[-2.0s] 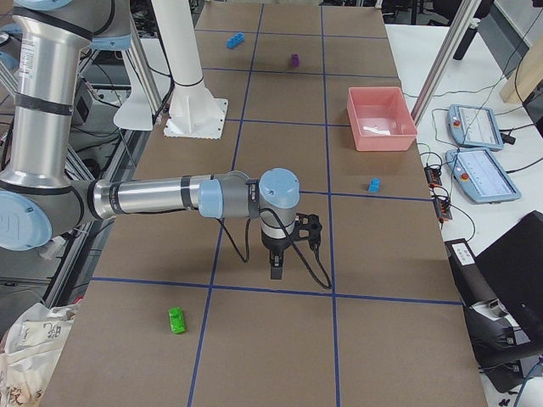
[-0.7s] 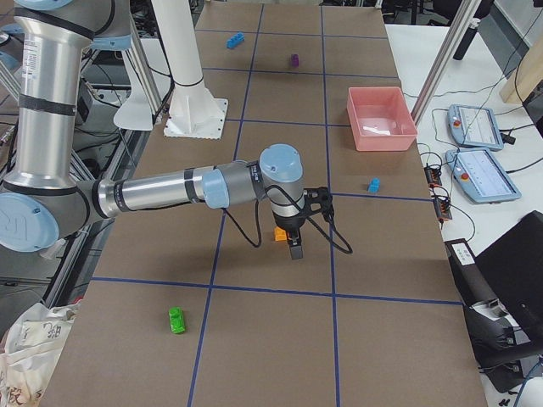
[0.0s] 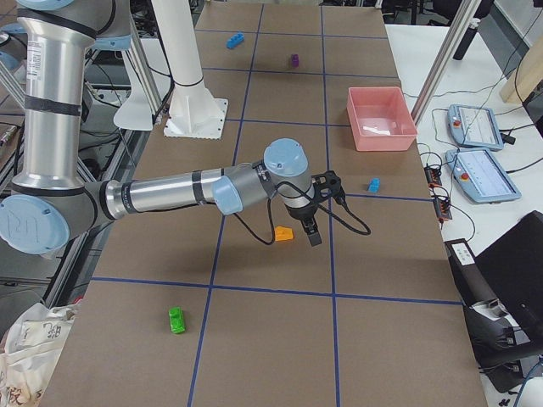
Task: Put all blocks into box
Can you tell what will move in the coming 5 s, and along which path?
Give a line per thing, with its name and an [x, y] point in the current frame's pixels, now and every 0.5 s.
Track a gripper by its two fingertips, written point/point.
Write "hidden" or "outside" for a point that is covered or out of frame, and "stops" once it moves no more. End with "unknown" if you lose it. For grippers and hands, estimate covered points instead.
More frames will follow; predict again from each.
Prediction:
orange block: [283, 234] [283, 234] [283, 234] [283, 234] [283, 234] [297, 220] [315, 200] [352, 152] [376, 123] [380, 125] hidden
robot's right gripper: [306, 215]/[316, 241] [301, 200]/[309, 224] [291, 212]/[295, 234] [283, 219]/[288, 241] [279, 226]/[284, 243] [280, 230]/[282, 238] [310, 198]/[312, 205] [351, 141]/[353, 148] [377, 114]/[378, 120] [375, 123]/[376, 127] [372, 124]/[373, 128]

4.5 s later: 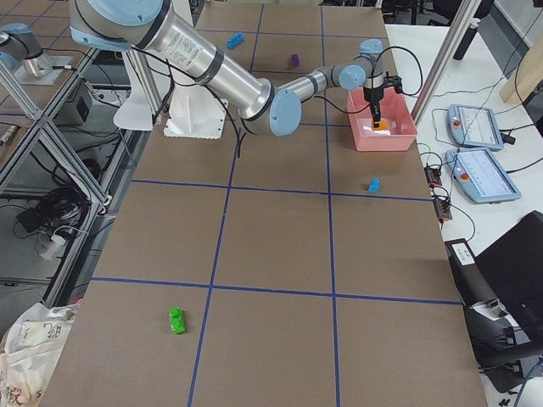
purple block: [294, 60] [294, 60] [294, 60] [294, 60] [294, 60] [294, 60] [294, 60] [294, 60] [294, 60] [297, 56] [300, 50]
robot's left gripper: outside outside outside outside [311, 6]/[300, 11] [304, 34]/[291, 39] [301, 49]/[287, 53] [302, 53]/[288, 57] [299, 57]/[287, 60] [296, 59]/[291, 60] [301, 51]/[297, 53]
robot's right gripper: [375, 123]/[376, 127] [372, 124]/[373, 128] [372, 111]/[375, 123] [362, 108]/[367, 122] [335, 140]/[340, 158] [311, 168]/[317, 189] [305, 177]/[312, 201] stops

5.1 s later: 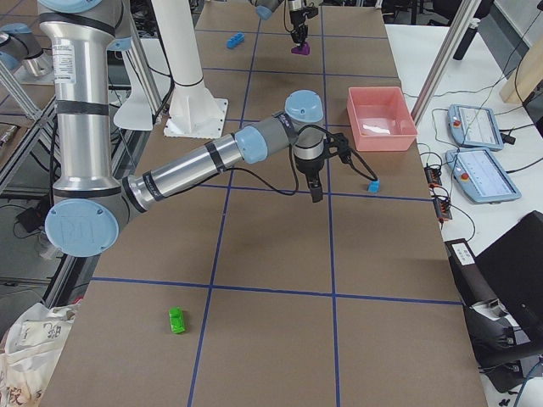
purple block: [300, 49] [330, 59] [359, 69] [371, 89] [365, 108] stops
small blue block: [373, 185] [373, 185] [373, 185] [373, 185] [373, 185] [373, 185] [373, 185] [378, 172] [388, 147] [398, 121] hidden
robot's left gripper: [303, 49]/[300, 51] [329, 49]/[330, 51] [364, 64]/[367, 66] [370, 79]/[375, 84] [361, 78]/[366, 86] [352, 72]/[355, 80] [351, 72]/[354, 80] [351, 72]/[354, 80] [348, 71]/[350, 79] [336, 62]/[334, 71] [334, 61]/[331, 69]
robot's right gripper: [310, 178]/[317, 201] [334, 177]/[341, 199] [362, 170]/[371, 192] [375, 170]/[384, 189] [376, 171]/[383, 189] [378, 172]/[380, 189] [374, 176]/[374, 191] [373, 184]/[373, 190] [390, 161]/[390, 168] [403, 120]/[402, 127] [395, 111]/[393, 122]

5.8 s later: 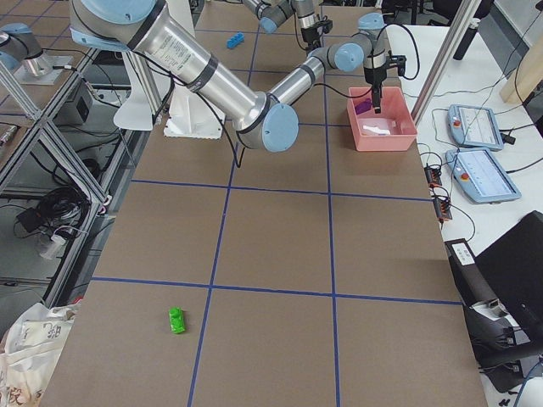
robot's left gripper: [318, 61]/[314, 68] [294, 40]/[285, 48] [280, 28]/[267, 34] [261, 24]/[247, 26] [253, 23]/[238, 22] [252, 32]/[238, 31] [247, 36]/[233, 33] stops
robot's right gripper: [379, 100]/[378, 114] [364, 117]/[365, 133] [354, 130]/[356, 148] [352, 132]/[353, 150] [351, 132]/[353, 150] [348, 138]/[349, 156] stops

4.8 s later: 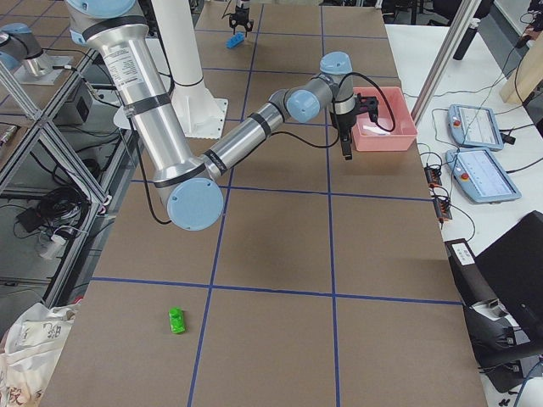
long blue block: [235, 40] [236, 40] [238, 40] [239, 41] [241, 41] [243, 41] [253, 46] [267, 51] [290, 58] [324, 67] [357, 77]
robot's left gripper: [244, 38]/[233, 35] [244, 38]/[233, 36] [243, 38]/[233, 36] [241, 39]/[235, 37] [240, 39]/[235, 38] [240, 41]/[235, 41] [242, 49]/[237, 49] [256, 56]/[252, 56] [278, 65]/[274, 65] [308, 70]/[306, 71] [345, 85]/[344, 87]
robot's right gripper: [348, 141]/[349, 159] [348, 141]/[349, 160] [348, 142]/[349, 160] [348, 142]/[349, 160] [349, 141]/[350, 159] [350, 140]/[351, 159] [353, 142]/[355, 161] [353, 159]/[356, 180] [341, 188]/[346, 212] [318, 216]/[324, 241] [291, 236]/[296, 264]

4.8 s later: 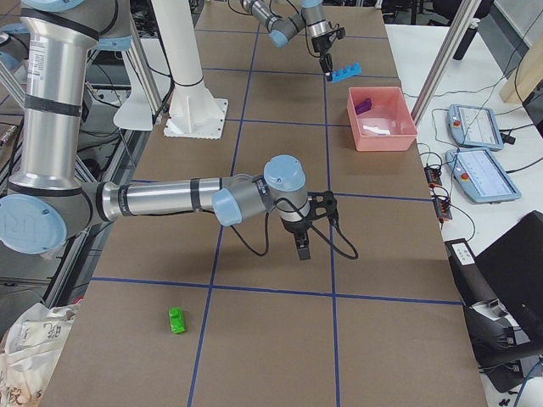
long blue block: [345, 73] [373, 82] [379, 99] [381, 116] [383, 128] stops
robot's left gripper: [331, 80]/[329, 81] [359, 90]/[359, 92] [368, 92]/[369, 97] [363, 86]/[363, 94] [358, 81]/[356, 89] [358, 79]/[356, 87] [357, 77]/[355, 84] [356, 69]/[353, 77] stops
robot's right gripper: [302, 229]/[307, 256] [281, 245]/[285, 273] [265, 259]/[268, 288] [229, 274]/[228, 304] [186, 288]/[173, 318] [174, 302]/[154, 330] [183, 304]/[162, 331] [187, 304]/[170, 332] [187, 311]/[171, 338] [183, 315]/[165, 341] [189, 311]/[168, 337]

